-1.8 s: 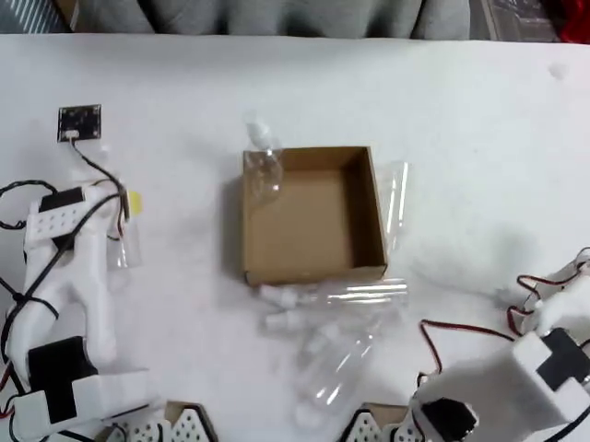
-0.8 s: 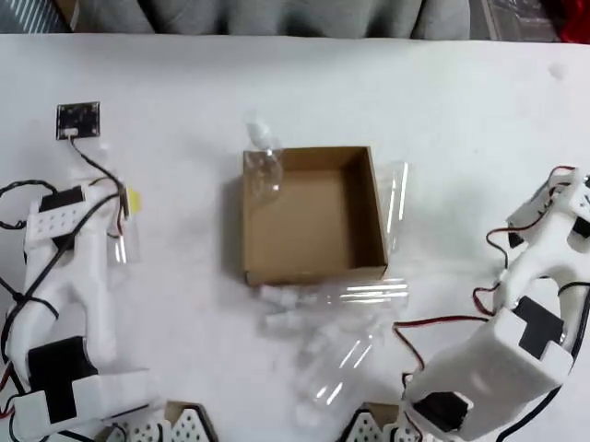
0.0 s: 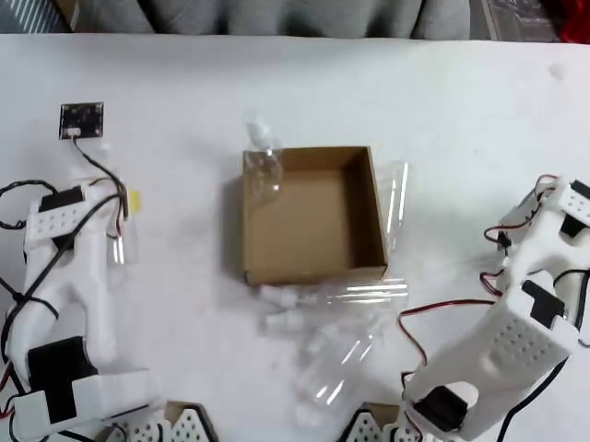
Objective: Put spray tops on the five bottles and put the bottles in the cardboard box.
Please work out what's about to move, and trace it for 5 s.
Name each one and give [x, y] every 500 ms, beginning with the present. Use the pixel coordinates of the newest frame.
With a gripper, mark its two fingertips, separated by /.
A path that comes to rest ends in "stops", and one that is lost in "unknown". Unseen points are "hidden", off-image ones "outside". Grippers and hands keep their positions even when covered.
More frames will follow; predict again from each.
clear plastic bottle: [114, 213] [114, 213] [114, 213] [122, 215] [129, 217] [136, 224] [144, 230] [158, 236] [180, 245] [203, 259] [202, 258]
white spray top with tube: [498, 271] [489, 232] [433, 175] [366, 186] [300, 198] [294, 184] [303, 159] [324, 127] [328, 118] [323, 124] [319, 125]
left gripper: [93, 195]/[133, 191] [93, 195]/[133, 191] [93, 195]/[133, 191] [103, 194]/[144, 193] [112, 193]/[155, 196] [120, 198]/[163, 202] [128, 200]/[171, 205] [143, 197]/[186, 204] [171, 201]/[215, 217] [199, 215]/[244, 242] [202, 216]/[243, 247]
right gripper: [513, 258]/[525, 271] [502, 210]/[516, 221] [442, 152]/[457, 155] [364, 174]/[378, 171] [286, 195]/[299, 187] [279, 167]/[295, 164] [294, 134]/[312, 138] [326, 103]/[345, 114] [329, 96]/[349, 108] [324, 102]/[346, 114] [319, 103]/[341, 115]

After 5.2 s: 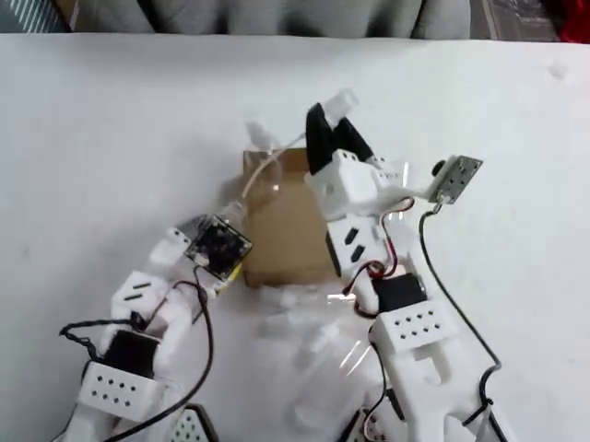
white spray top with tube: [318, 125] [318, 132] [311, 140] [289, 157] [268, 175] [246, 187] [237, 207] [240, 207] [234, 208] [230, 208] [225, 212]
right gripper: [317, 103]/[339, 115] [318, 110]/[342, 122] [310, 115]/[334, 128] [287, 135]/[309, 145] [264, 156]/[285, 162] [242, 168]/[264, 174] [228, 186]/[259, 191] [249, 184]/[285, 184] [276, 170]/[294, 167] [296, 157]/[300, 153] [267, 167]/[271, 162]

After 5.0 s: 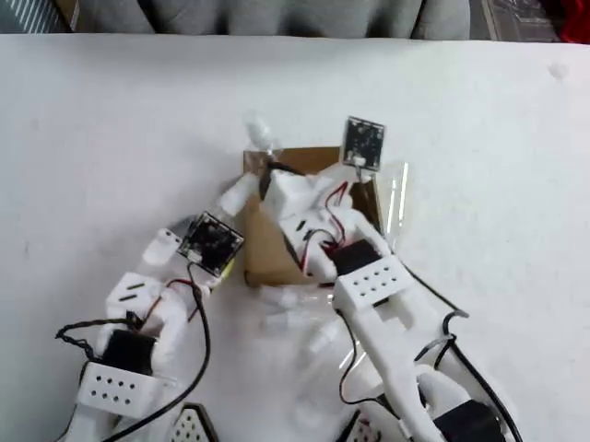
clear plastic bottle: [196, 252] [195, 252] [170, 245] [148, 233] [138, 219] [141, 212] [147, 209] [147, 212] [153, 220] [155, 222] [159, 223]
white spray top with tube: [225, 212] [221, 214] [184, 201] [147, 187] [127, 173] [127, 166] [133, 163] [133, 166] [145, 172] [147, 174] [152, 177]
left gripper: [197, 215]/[236, 249] [195, 215]/[235, 249] [161, 214]/[205, 228] [128, 209]/[176, 208] [112, 200]/[160, 192] [113, 194]/[159, 185] [120, 191]/[160, 182] [119, 194]/[164, 187] [127, 198]/[172, 193] [129, 199]/[175, 196] [136, 199]/[182, 197]
right gripper: [267, 167]/[271, 162] [258, 166]/[263, 161] [263, 176]/[267, 172] [231, 206]/[239, 203] [192, 234]/[202, 229] [172, 250]/[181, 245] [157, 266]/[165, 261] [162, 268]/[171, 262] [167, 267]/[175, 261] [171, 266]/[179, 259] [170, 266]/[183, 256]

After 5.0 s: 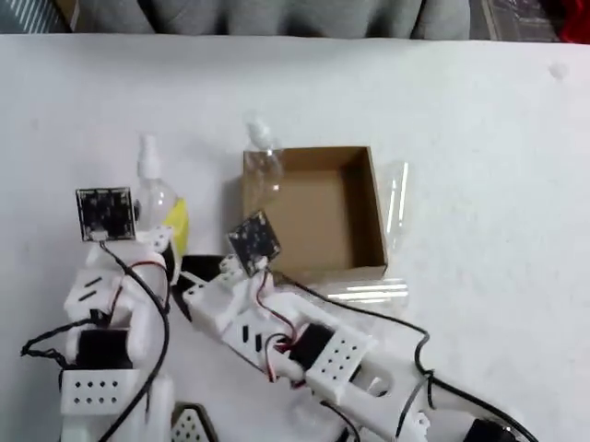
clear plastic bottle: [159, 223] [167, 221] [153, 221] [152, 224] [154, 225] [155, 225] [156, 225] [157, 223] [159, 225] [166, 229] [207, 220]
white spray top with tube: [152, 177] [160, 174] [140, 175] [136, 178] [138, 186] [140, 194] [143, 195] [146, 194] [150, 196] [157, 198] [203, 188]
left gripper: [136, 199]/[182, 197] [143, 196]/[189, 194] [125, 194]/[173, 191] [124, 196]/[171, 192] [126, 200]/[174, 194] [127, 204]/[176, 197] [129, 204]/[179, 199] [131, 204]/[181, 200] [134, 204]/[184, 201] [143, 206]/[193, 205] [186, 197]/[237, 207]
right gripper: [170, 266]/[183, 256] [171, 268]/[190, 253] [167, 266]/[181, 255] [167, 266]/[181, 255] [176, 255]/[188, 247] [186, 244]/[195, 239] [234, 230]/[241, 225] [291, 216]/[296, 209] [403, 233]/[408, 229] [424, 266]/[431, 264] [429, 273]/[436, 271]

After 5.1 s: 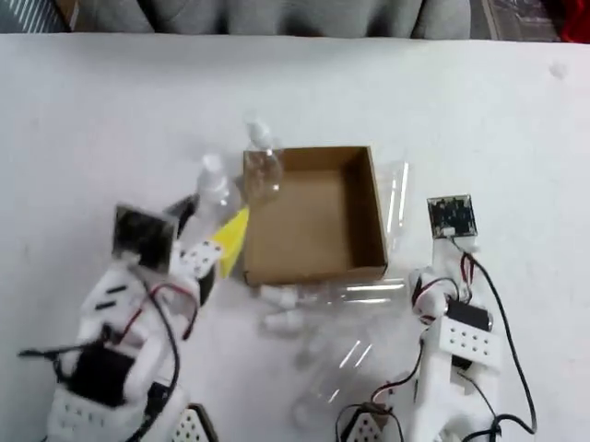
clear plastic bottle: [218, 217] [239, 191] [268, 198] [263, 191] [261, 191] [260, 194] [262, 195] [265, 197] [271, 200] stops
white spray top with tube: [214, 186] [239, 157] [266, 166] [261, 161] [257, 162] [256, 166] [258, 168] [263, 171] [271, 174] [277, 176] [277, 176]
left gripper: [196, 194]/[248, 207] [219, 172]/[266, 180] [249, 177]/[296, 183] [244, 174]/[289, 179] [242, 175]/[285, 180] [241, 179]/[284, 185] [242, 179]/[285, 185] [245, 181]/[291, 188] [247, 182]/[300, 193] [243, 180]/[306, 196] [244, 189]/[306, 208]

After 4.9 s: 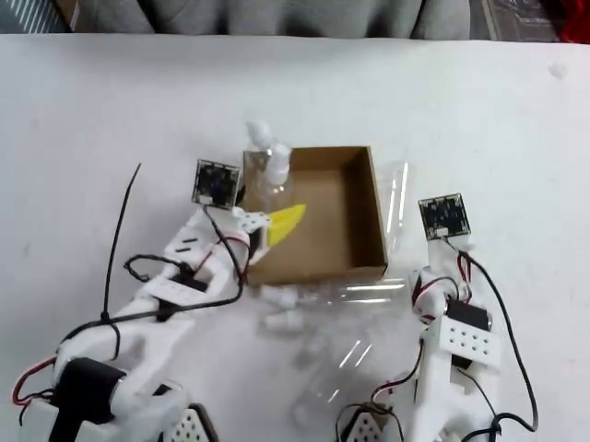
left gripper: [244, 186]/[306, 204] [245, 202]/[306, 222] [230, 223]/[294, 244] [218, 239]/[281, 261] [224, 249]/[236, 256] [252, 277]/[260, 285] [330, 313]/[337, 328] [342, 325]/[357, 365] [345, 331]/[375, 386] [337, 333]/[378, 372] [338, 341]/[371, 366]
right gripper: [428, 273]/[435, 271] [428, 273]/[435, 271] [428, 273]/[435, 271] [431, 274]/[438, 273] [468, 296]/[476, 297] [484, 298]/[491, 301] [493, 292]/[501, 295] [494, 288]/[501, 291] stops

